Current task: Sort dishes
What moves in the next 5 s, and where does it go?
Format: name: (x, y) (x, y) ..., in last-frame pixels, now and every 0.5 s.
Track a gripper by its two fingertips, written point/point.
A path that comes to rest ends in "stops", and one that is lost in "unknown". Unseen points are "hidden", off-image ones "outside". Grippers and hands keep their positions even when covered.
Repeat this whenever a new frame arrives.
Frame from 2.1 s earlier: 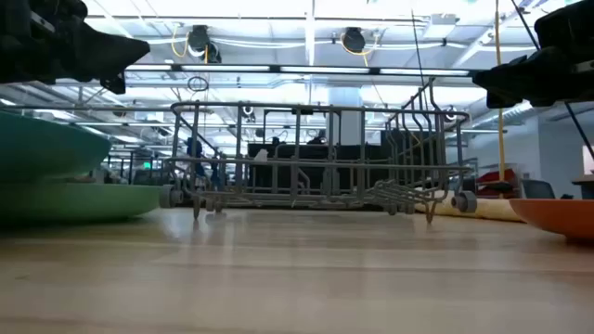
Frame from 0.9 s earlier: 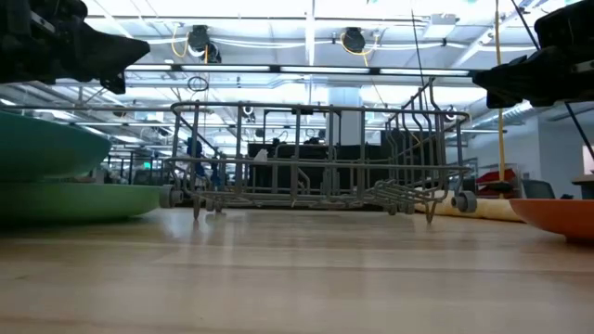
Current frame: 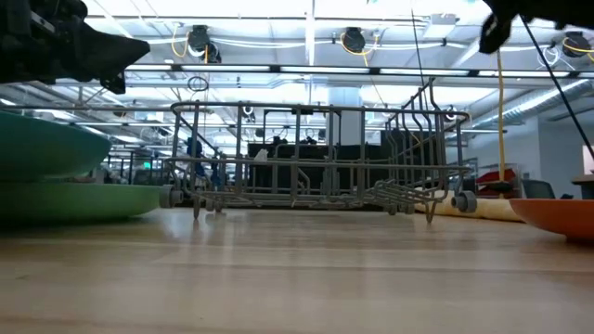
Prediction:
teal plate: (11, 146) (11, 146) (11, 146) (11, 146) (11, 146) (12, 146) (14, 147) (16, 148) (55, 110) (104, 63) (152, 15)
robot's left gripper: (147, 48)/(146, 47) (147, 48)/(146, 46) (150, 49)/(149, 48) (137, 15)/(135, 13) (134, 2)/outside outside outside outside outside outside outside
robot's right gripper: outside outside outside outside (23, 54)/(29, 44) outside outside outside outside outside outside

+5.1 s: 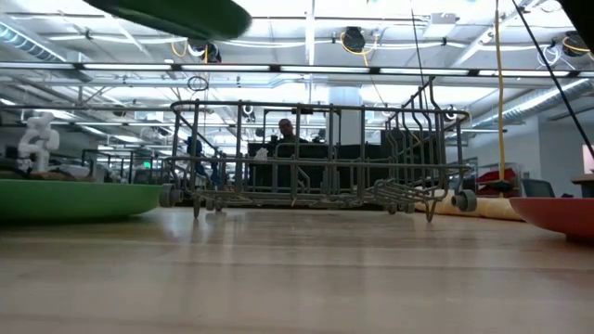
teal plate: (162, 6) (241, 42) (272, 62) (285, 76) (277, 79) (269, 73) (271, 81) (260, 76) (252, 87) (246, 97) (239, 105)
robot's left gripper: outside outside outside (218, 50)/(210, 51) (226, 74)/(213, 82) (231, 95)/(224, 102) (229, 95)/(228, 97) (227, 77)/(226, 78) (248, 25)/(249, 23) (230, 24)/(231, 22) (218, 38)/(219, 35)
robot's right gripper: outside (253, 36)/(253, 36) (306, 55)/(306, 55) (304, 64)/(304, 64) (293, 65)/(293, 65) (287, 49)/(287, 49) (300, 48)/(297, 46) outside outside outside outside

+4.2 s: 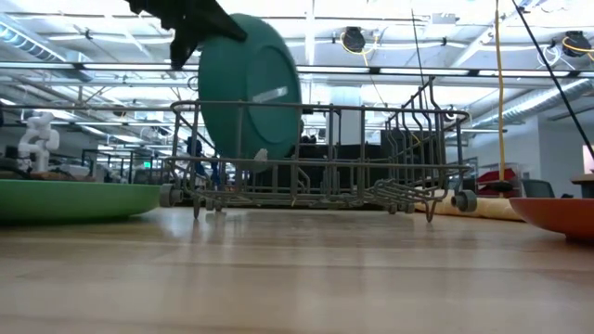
teal plate: (250, 93) (243, 101) (236, 108) (235, 112) (241, 108) (240, 114) (243, 123) (242, 124) (239, 124) (236, 125) (230, 127)
gray wire dish rack: (317, 158) (319, 158) (320, 158) (325, 159) (336, 159) stops
robot's left gripper: (246, 39)/(246, 37) (220, 17)/(221, 15) (222, 41)/(223, 38) (237, 49)/(238, 46) (238, 41)/(239, 38) (238, 50)/(239, 47) (243, 68)/(247, 62) (236, 67)/(252, 33) (220, 56)/(236, 20) (204, 58)/(218, 27) (183, 44)/(190, 9)

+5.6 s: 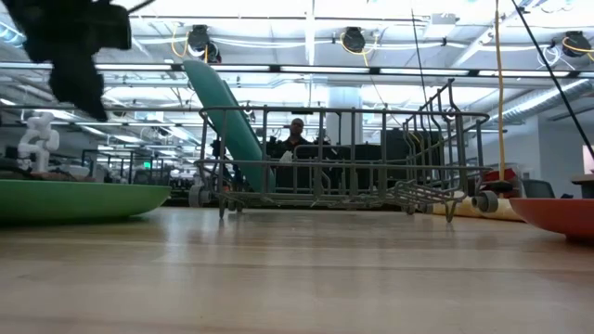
light green plate: (42, 201) (43, 201) (44, 201) (45, 201) (50, 201) (67, 179) (108, 119) (149, 60) (190, 0) (266, 10) (282, 58)
robot's left gripper: (105, 122)/(101, 97) (77, 152)/(67, 128) (60, 193)/(48, 182) (75, 206)/(63, 195) (68, 220)/(59, 218) (54, 168)/(53, 167) (54, 30)/(53, 29) outside outside outside outside

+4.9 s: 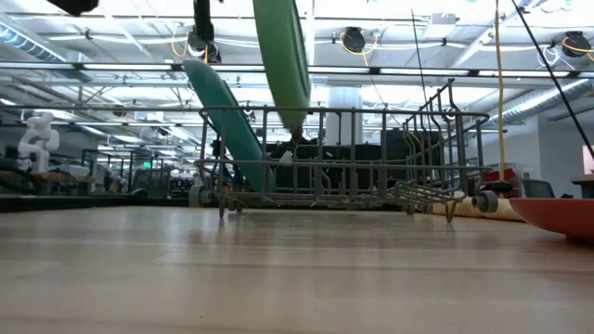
light green plate: (281, 51) (286, 85) (281, 88) (278, 101) (276, 103) (276, 103) (274, 106) (272, 107) stops
gray wire dish rack: (341, 160) (341, 160) (337, 160) (334, 161) (333, 161) (332, 161) (332, 161) (330, 161) stops
robot's left gripper: outside (284, 6)/(284, 4) (279, 10)/(279, 8) (280, 23)/(281, 22) (277, 33)/(281, 23) (278, 31)/(283, 20) (280, 42)/(291, 12) (282, 22)/outside (270, 3)/outside (273, 33)/(280, 14) (275, 29)/(282, 9)
robot's right gripper: outside outside outside outside outside outside (316, 38)/(316, 38) (312, 43)/(312, 43) (309, 40)/(309, 40) stops

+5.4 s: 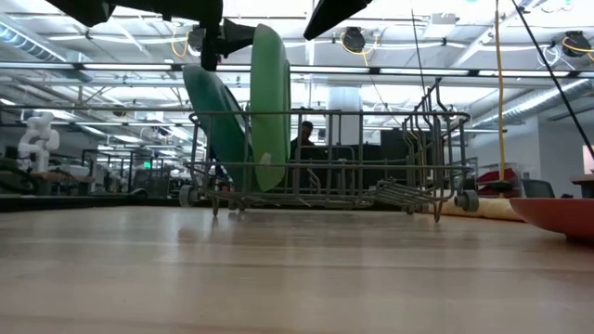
teal plate: (223, 130) (223, 130) (223, 130) (221, 131) (218, 132) (214, 134) (212, 135) (217, 136) (222, 138) (226, 140) (231, 142)
light green plate: (270, 108) (270, 108) (270, 108) (267, 109) (260, 111) (252, 114) (248, 115) (255, 120) (258, 121) (261, 123) (264, 124)
gray wire dish rack: (327, 161) (327, 161) (327, 161) (323, 161) (315, 161) (307, 162) (302, 162) (302, 163) (304, 164) (307, 165) (309, 166)
robot's left gripper: (275, 30)/outside (265, 33)/outside (251, 10)/outside outside outside outside outside outside outside outside outside
robot's right gripper: (306, 37)/(305, 37) (306, 38)/(306, 38) (304, 36)/(304, 36) (284, 34)/(284, 34) (254, 69)/(254, 69) (276, 100)/(276, 100) (224, 58)/(224, 58) (224, 80)/(224, 80) (239, 83)/(240, 83) (269, 87)/(269, 86) (306, 125)/(308, 121)

